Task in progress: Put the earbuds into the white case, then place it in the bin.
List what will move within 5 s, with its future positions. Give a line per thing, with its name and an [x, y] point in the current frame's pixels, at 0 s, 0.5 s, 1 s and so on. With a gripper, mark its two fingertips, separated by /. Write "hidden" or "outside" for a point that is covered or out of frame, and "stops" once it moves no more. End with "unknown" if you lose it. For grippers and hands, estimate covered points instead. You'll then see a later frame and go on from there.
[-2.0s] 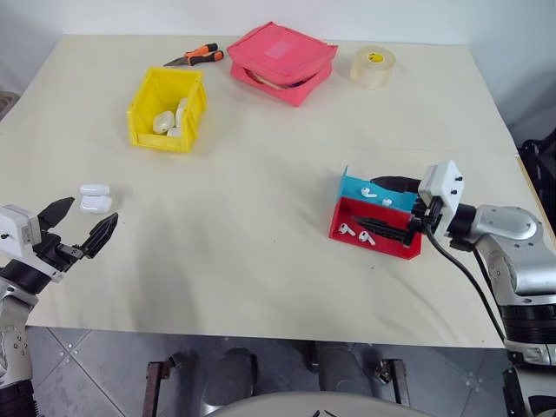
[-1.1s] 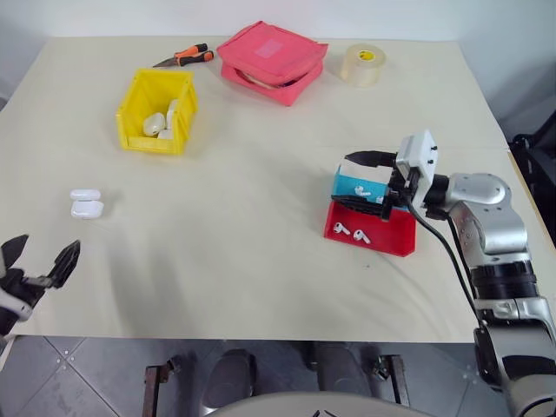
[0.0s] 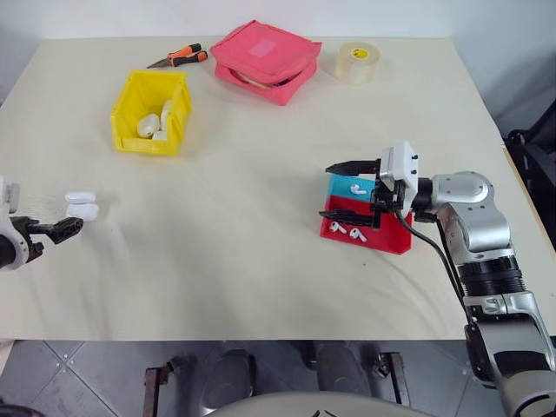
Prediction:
white earbud charging case: [82, 206] [76, 205] [77, 201] [85, 198] [87, 196] [90, 197] [99, 197] [101, 196] [90, 190] stops
white earbud: [357, 235] [355, 233] [359, 233] [363, 234] [366, 235] stops
left gripper: [43, 219]/[83, 222] [69, 214]/[93, 217] [73, 207]/[96, 212] [84, 202]/[107, 206] [89, 197]/[113, 199] [92, 197]/[116, 199] [104, 202]/[133, 205] [108, 200]/[138, 202] [93, 192]/[122, 194] [92, 189]/[117, 192] [90, 183]/[113, 184]
right gripper: [325, 169]/[318, 213] [326, 174]/[319, 217] [327, 175]/[319, 218] [326, 175]/[319, 218] [325, 175]/[318, 218] [323, 175]/[316, 218] [318, 175]/[311, 219] stops

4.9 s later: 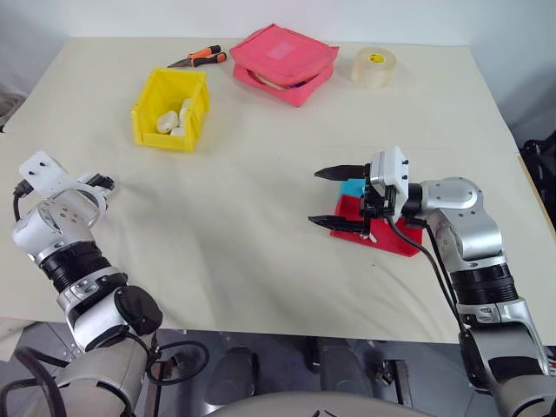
white earbud charging case: [90, 186] [90, 187] [154, 202] [166, 210] [167, 213] [220, 192] [269, 176] [287, 190] [293, 199] [294, 211] [294, 223]
left gripper: [90, 182]/[114, 183] [89, 185]/[111, 188] [150, 202]/[169, 211] [166, 209]/[186, 223] [167, 208]/[183, 224] [213, 185]/[236, 205] [270, 162]/[283, 196] [295, 173]/[298, 215] [304, 182]/[303, 224] [304, 194]/[303, 235] [303, 207]/[302, 248]
right gripper: [314, 174]/[308, 218] [314, 174]/[308, 218] [315, 173]/[308, 216] [317, 176]/[308, 218] [317, 177]/[308, 220] [325, 175]/[315, 218] [352, 183]/[335, 225] [386, 204]/[363, 244] [400, 229]/[383, 255] [393, 234]/[379, 252] [382, 228]/[371, 243]

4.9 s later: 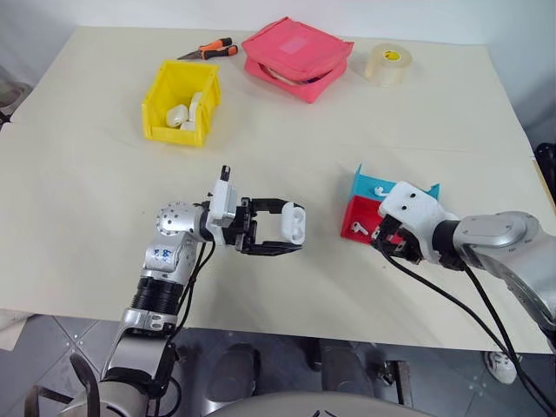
white earbud charging case: [294, 223] [294, 224] [295, 225] [295, 224] [296, 224] [298, 225] [298, 226] [301, 219] [302, 214] [298, 207] [293, 202]
white earbud: [379, 236] [377, 236] [376, 236] [376, 236] [376, 230] [350, 209] [301, 202] [294, 196] [319, 183] [318, 192] [307, 200]
left gripper: [303, 207]/[302, 248] [304, 207]/[303, 248] [304, 208]/[304, 248] [304, 207]/[304, 248] [306, 207]/[305, 248] [308, 209]/[305, 249] [309, 209]/[306, 250] [311, 201]/[308, 242] [309, 195]/[306, 236] [305, 188]/[303, 229] [301, 184]/[300, 225]
right gripper: [382, 228]/[371, 243] [381, 228]/[371, 242] [379, 228]/[370, 241] [377, 230]/[371, 239] [377, 226]/[371, 233] [349, 202]/[344, 213] [299, 192]/[292, 205] [293, 186]/[286, 199] [318, 174]/[310, 187] [317, 183]/[310, 196] [306, 192]/[300, 204]

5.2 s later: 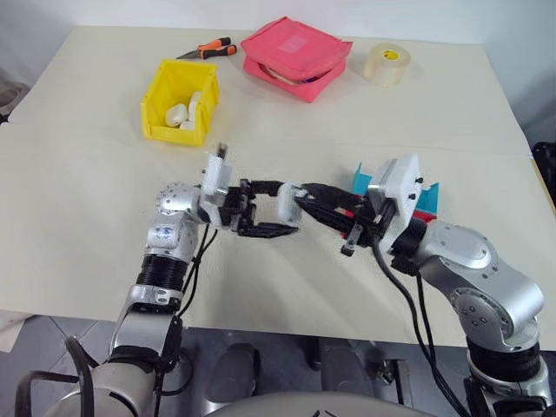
white earbud charging case: [289, 204] [301, 221] [297, 214] [294, 211] [294, 209] [295, 211] [298, 216] [300, 214] [297, 203] [294, 192] [293, 184]
white earbud: [301, 195] [283, 200] [301, 182] [296, 193] [296, 192] [297, 194] [302, 201] [307, 205] [304, 194] [301, 184] [299, 176]
left gripper: [298, 188]/[298, 229] [310, 203]/[311, 244] [308, 197]/[307, 238] [305, 194]/[305, 236] [304, 192]/[306, 234] [306, 194]/[307, 236] [310, 200]/[310, 241] [311, 198]/[311, 239] [309, 187]/[308, 228] [306, 177]/[306, 216] [305, 169]/[306, 208]
right gripper: [301, 186]/[294, 198] [281, 189]/[275, 202] [301, 172]/[294, 185] [296, 184]/[289, 197] [296, 183]/[288, 194] [297, 184]/[289, 196] [302, 192]/[295, 204] [314, 197]/[306, 211] [341, 193]/[329, 212] [368, 190]/[352, 213] [432, 215]/[407, 237]

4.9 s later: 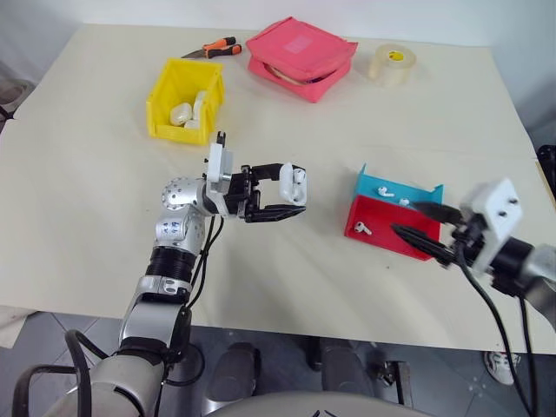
white earbud: [386, 192] [381, 190] [381, 190] [382, 190] [382, 190] [379, 189] [379, 189] [380, 189] [380, 189] [379, 188] [372, 175]
right gripper: [411, 204]/[391, 226] [485, 232]/[447, 257] [434, 174]/[402, 204] [400, 165]/[382, 188] [388, 170]/[374, 185] [384, 177]/[372, 190] [383, 179]/[371, 192] [383, 180]/[373, 194] [383, 180]/[377, 194] [379, 183]/[374, 191] [371, 171]/[367, 178]

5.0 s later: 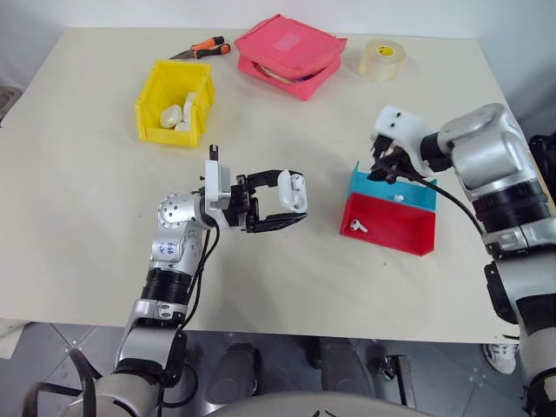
white earbud charging case: [292, 192] [296, 191] [299, 193] [301, 189] [304, 195] [303, 199] [300, 195] [301, 196] [302, 199] [310, 194] [313, 196]
white earbud: [296, 183] [302, 182] [305, 184] [308, 180] [311, 187] [310, 190] [307, 187] [307, 188] [307, 191] [314, 187] hidden
white earbud: [372, 175] [316, 184] [314, 171] [305, 186] [309, 202] [307, 206] [305, 205] [306, 206] [307, 208] [314, 202] hidden
left gripper: [301, 175]/[307, 215] [308, 174]/[309, 215] [309, 175]/[311, 217] [314, 173]/[312, 214] [318, 181]/[316, 221] [316, 185]/[313, 224] [313, 182]/[311, 221] [313, 182]/[310, 221] [313, 184]/[310, 221] [318, 179]/[315, 217] [318, 180]/[314, 218]
right gripper: [371, 171]/[367, 178] [315, 180]/[310, 189] [314, 164]/[306, 175] [307, 180]/[299, 190] [309, 194]/[302, 207] [307, 199]/[300, 213] [305, 196]/[298, 214] [314, 188]/[305, 207] [326, 178]/[316, 199] [311, 172]/[294, 205] [305, 176]/[289, 196]

